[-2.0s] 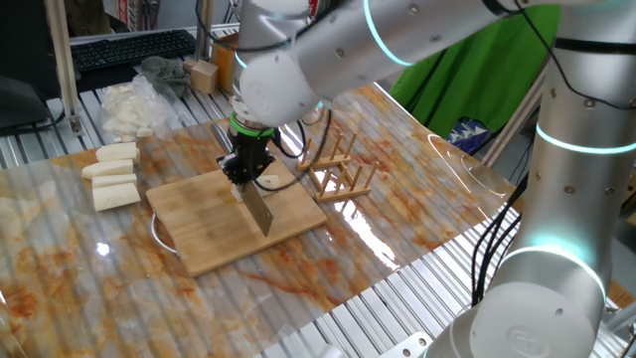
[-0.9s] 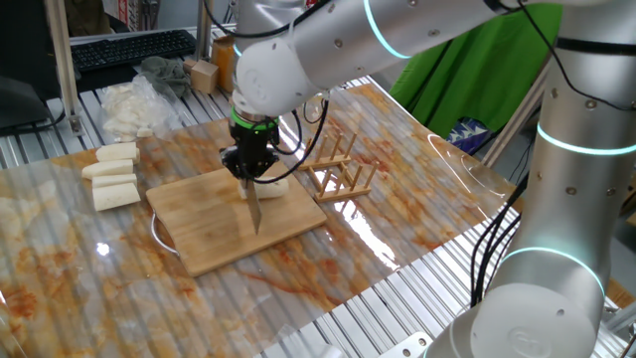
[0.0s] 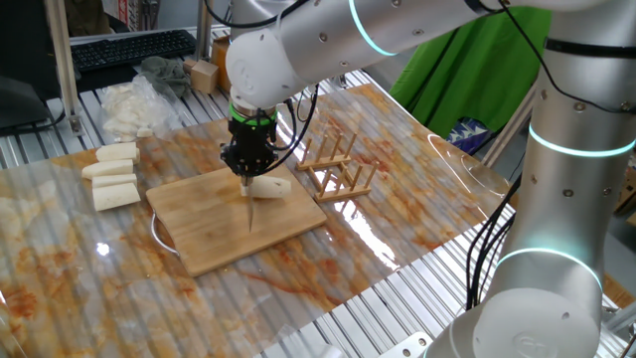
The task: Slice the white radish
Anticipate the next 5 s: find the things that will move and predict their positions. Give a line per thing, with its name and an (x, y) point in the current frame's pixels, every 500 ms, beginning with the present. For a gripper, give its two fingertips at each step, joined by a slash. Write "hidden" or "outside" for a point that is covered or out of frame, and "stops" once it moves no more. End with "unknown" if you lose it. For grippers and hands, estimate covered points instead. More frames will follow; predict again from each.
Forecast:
steel cleaver: (248, 189) (252, 187) (253, 185) (253, 185) (251, 192) (252, 192) (252, 193) (252, 192) (250, 190) (254, 184) (259, 179)
white radish piece: (265, 187) (261, 183) (257, 177) stops

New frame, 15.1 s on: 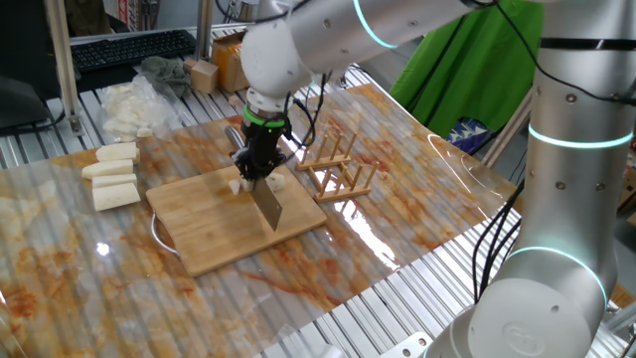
steel cleaver: (262, 190) (261, 188) (260, 187) (262, 181) (267, 178) (270, 179) (269, 181) (265, 186) stops
gripper: (251, 187)/(251, 187) (251, 190)/(251, 190) (248, 187)/(249, 187) (253, 178)/(254, 178) (259, 177)/(259, 176) (261, 177)/(261, 177) (259, 179)/(259, 178) (255, 186)/(255, 186) (256, 186)/(256, 186) (257, 185)/(258, 185) (254, 189)/(255, 189)

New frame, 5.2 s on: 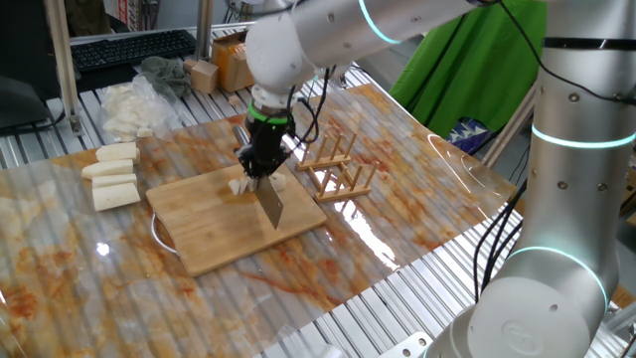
steel cleaver: (263, 188) (267, 189) (264, 192) (268, 185) (270, 180) (270, 178) (269, 180) (266, 187) (265, 189) (269, 180) (271, 176)
gripper: (255, 188)/(255, 188) (256, 188)/(256, 188) (255, 189)/(256, 189) (260, 182)/(261, 182) (262, 176)/(262, 175) (262, 175)/(263, 175) (262, 177)/(262, 177) (254, 188)/(254, 188) (256, 186)/(256, 186) (263, 175)/(263, 175) (264, 172)/(264, 172)

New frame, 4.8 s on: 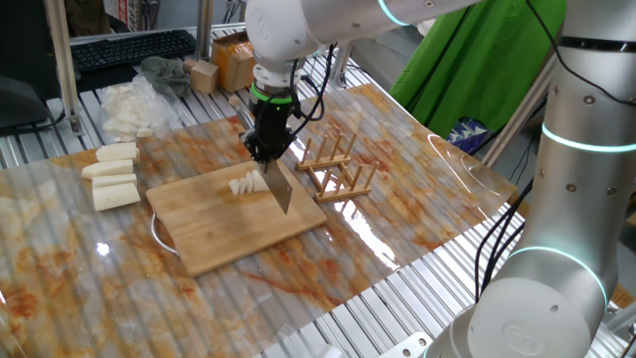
gripper: (263, 172)/(264, 171) (263, 173)/(264, 172) (264, 173)/(264, 173) (263, 173)/(263, 173) (263, 173)/(263, 173) (264, 172)/(264, 172) (266, 172)/(266, 172) (265, 172)/(266, 172) (265, 174)/(265, 174) (263, 175)/(264, 175) (259, 185)/(259, 185)

